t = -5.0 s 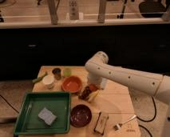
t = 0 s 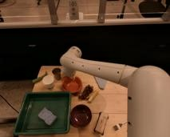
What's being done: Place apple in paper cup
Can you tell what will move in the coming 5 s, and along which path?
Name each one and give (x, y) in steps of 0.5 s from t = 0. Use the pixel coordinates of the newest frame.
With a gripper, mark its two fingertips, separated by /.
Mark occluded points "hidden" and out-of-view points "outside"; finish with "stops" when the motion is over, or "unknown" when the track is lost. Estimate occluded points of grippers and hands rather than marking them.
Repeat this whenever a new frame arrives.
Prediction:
red apple: (67, 80) (67, 79) (67, 78) (66, 77) (66, 76) (65, 75) (61, 74) (57, 74) (52, 74) (50, 75) (48, 75)
robot's right gripper: (67, 79)/(66, 79) (67, 78)/(66, 78) (66, 77)/(65, 77) (66, 76)/(65, 76) (66, 76)/(65, 75) (66, 75)/(65, 75) (61, 75)/(60, 75) (57, 74)/(56, 74) (52, 75)/(50, 75) (48, 76)/(47, 76) (48, 76)/(47, 76)

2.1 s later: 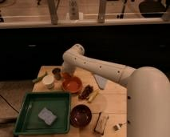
red apple: (66, 76) (65, 75) (61, 74) (56, 74) (52, 74) (49, 75) (48, 75) (47, 75) (47, 76) (47, 79) (48, 80)
robot's right gripper: (66, 75)/(65, 75) (65, 75)/(64, 75) (61, 75)/(60, 75) (56, 74)/(55, 74) (51, 75)/(50, 75) (48, 76)/(47, 76) (48, 76)/(47, 76) (52, 76)/(41, 77) (56, 76)/(37, 77) stops

